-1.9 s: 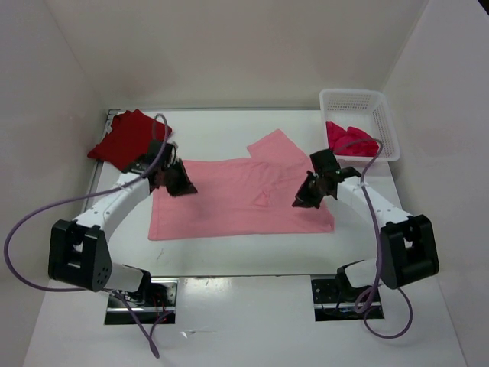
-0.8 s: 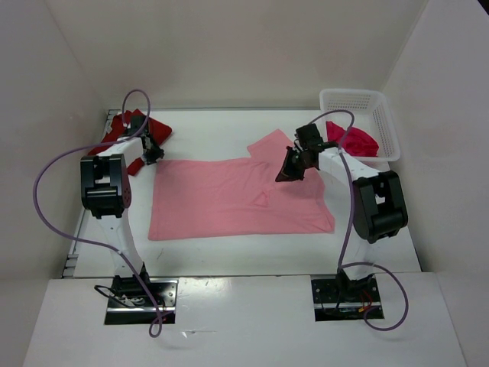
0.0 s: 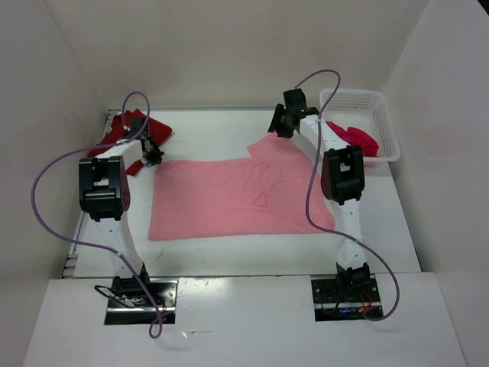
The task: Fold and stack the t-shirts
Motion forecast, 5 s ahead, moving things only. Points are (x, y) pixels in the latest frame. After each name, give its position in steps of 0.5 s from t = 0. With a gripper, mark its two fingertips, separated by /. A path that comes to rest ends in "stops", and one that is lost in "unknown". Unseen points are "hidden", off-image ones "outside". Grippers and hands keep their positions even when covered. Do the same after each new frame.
pink t-shirt: (244, 194) (244, 194) (244, 194) (244, 194) (243, 195) (242, 202) (241, 206) stops
robot's left gripper: (159, 162)/(159, 162) (163, 160)/(163, 160) (164, 160)/(164, 160) (164, 158)/(164, 158) (158, 158)/(158, 158) (151, 173)/(151, 173) (151, 181)/(151, 181) (144, 192)/(146, 191) (177, 193)/(179, 192) stops
robot's right gripper: (269, 132)/(278, 135) (276, 123)/(287, 126) (276, 129)/(281, 131) (278, 130)/(278, 130) (299, 136)/(299, 136) (317, 175)/(317, 175) (324, 192)/(324, 192) (327, 200)/(328, 201) (286, 187)/(291, 188) (274, 187)/(282, 189) (280, 190)/(280, 190)

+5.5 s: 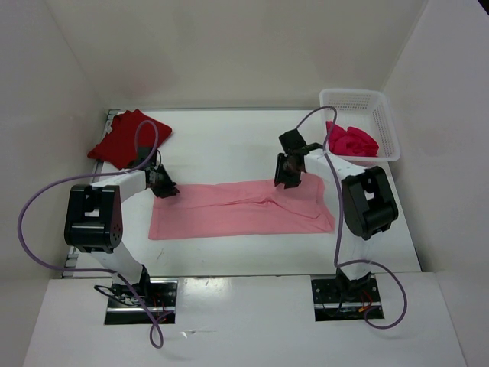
pink t-shirt: (241, 209) (241, 209) (241, 209) (241, 209) (240, 211) (239, 211) (239, 210) (238, 210) (238, 210) (231, 204) (217, 183)
robot's left gripper: (176, 193)/(177, 191) (176, 192)/(178, 191) (176, 192)/(178, 191) (176, 192)/(178, 191) (176, 190)/(178, 189) (188, 186)/(190, 184) (172, 188)/(174, 185) (164, 191)/(166, 186) (178, 169)/(181, 165) (200, 180)/(204, 177) (203, 188)/(207, 185)
robot's right gripper: (276, 186)/(284, 187) (277, 188)/(282, 189) (281, 194)/(281, 194) (273, 214)/(273, 214) (268, 215)/(271, 216) (297, 183)/(297, 183) (310, 185)/(310, 185) (311, 185)/(311, 185) (297, 187)/(297, 187) (281, 193)/(281, 193) (245, 125)/(249, 127)

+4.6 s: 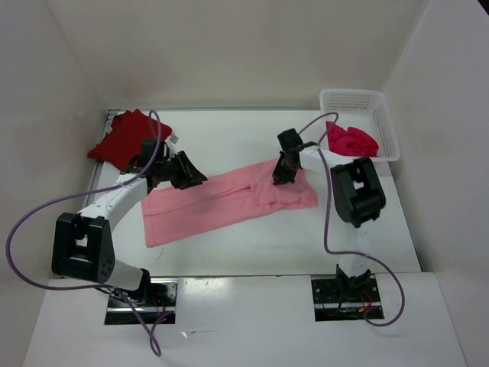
pink t-shirt: (228, 201) (214, 179) (214, 178) (214, 178) (214, 178) (250, 194) (254, 196) (251, 192) (243, 183) stops
robot's left gripper: (202, 181)/(206, 178) (203, 189)/(207, 186) (194, 187)/(199, 185) (191, 190)/(197, 186) (192, 186)/(198, 182) (200, 170)/(209, 166) (221, 157)/(229, 154) (241, 145)/(241, 145) (223, 136)/(223, 136) (200, 163)/(215, 153) (196, 237)/(205, 231)
robot's right gripper: (276, 183)/(276, 183) (243, 120)/(248, 122) (232, 155)/(239, 157) (223, 206)/(234, 210) (221, 198)/(221, 198) (273, 207)/(275, 208) (275, 198)/(284, 201) (272, 190)/(280, 193) (274, 190)/(283, 194) (274, 215)/(281, 218) (264, 236)/(272, 239)

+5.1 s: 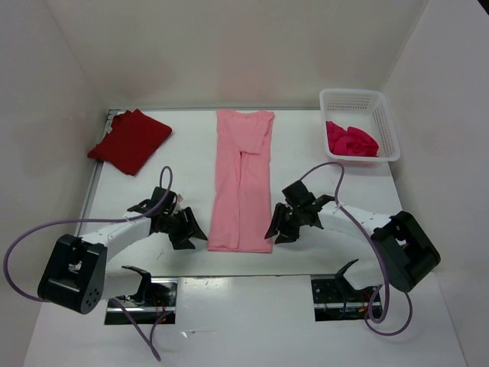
pink t-shirt: (242, 182) (242, 182) (242, 182) (244, 197) (244, 179) (245, 173) stops
robot's left gripper: (195, 246)/(206, 238) (208, 247)/(213, 243) (209, 245)/(209, 245) (208, 262)/(208, 262) (209, 198)/(209, 198) (214, 172)/(214, 172) (212, 169)/(219, 165) (211, 198)/(216, 195) (214, 199)/(219, 196) (230, 205)/(234, 202) (227, 207)/(231, 204)
robot's right gripper: (266, 237)/(274, 241) (268, 245)/(274, 248) (269, 247)/(269, 247) (274, 260)/(274, 260) (274, 203)/(274, 203) (276, 177)/(276, 177) (273, 173)/(278, 175) (265, 170)/(265, 170) (252, 190)/(252, 190) (246, 185)/(246, 185) (245, 152)/(245, 152)

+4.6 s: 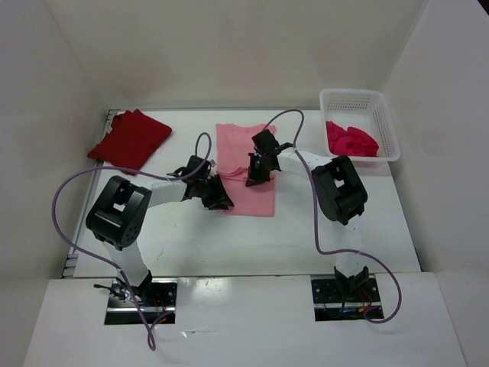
robot's left gripper: (229, 207)/(233, 205) (226, 207)/(232, 204) (209, 200)/(214, 197) (212, 208)/(216, 206) (216, 206)/(216, 205) (214, 206)/(214, 206) (207, 209)/(208, 208) (206, 216)/(215, 212) (214, 218)/(219, 215) (220, 219)/(220, 219) (210, 235)/(210, 235)
robot's right gripper: (247, 185)/(247, 185) (245, 146)/(245, 146) (258, 184)/(258, 184) (264, 211)/(268, 212) (270, 213)/(275, 215) (272, 214)/(272, 214) (275, 216)/(275, 216) (270, 215)/(280, 219) (270, 217)/(277, 219) (272, 217)/(272, 217) (270, 236)/(270, 236)

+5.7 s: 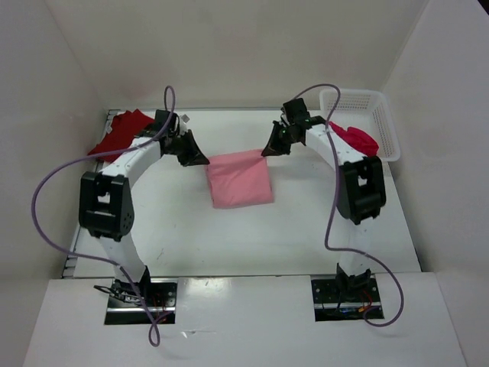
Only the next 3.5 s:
pink t-shirt: (239, 178) (240, 177) (240, 176) (240, 174) (240, 174) (240, 174) (231, 142) (168, 132)
robot's left gripper: (209, 162)/(209, 162) (200, 149)/(204, 146) (232, 173)/(236, 170) (220, 195)/(225, 192) (207, 179)/(218, 171) (211, 179)/(219, 174) (232, 136)/(232, 136) (121, 135)/(128, 123)
robot's right gripper: (263, 154)/(263, 154) (256, 143)/(261, 146) (251, 147)/(251, 147) (246, 161)/(246, 161) (248, 154)/(254, 157) (261, 158)/(270, 162) (266, 179)/(275, 184) (267, 180)/(276, 184)

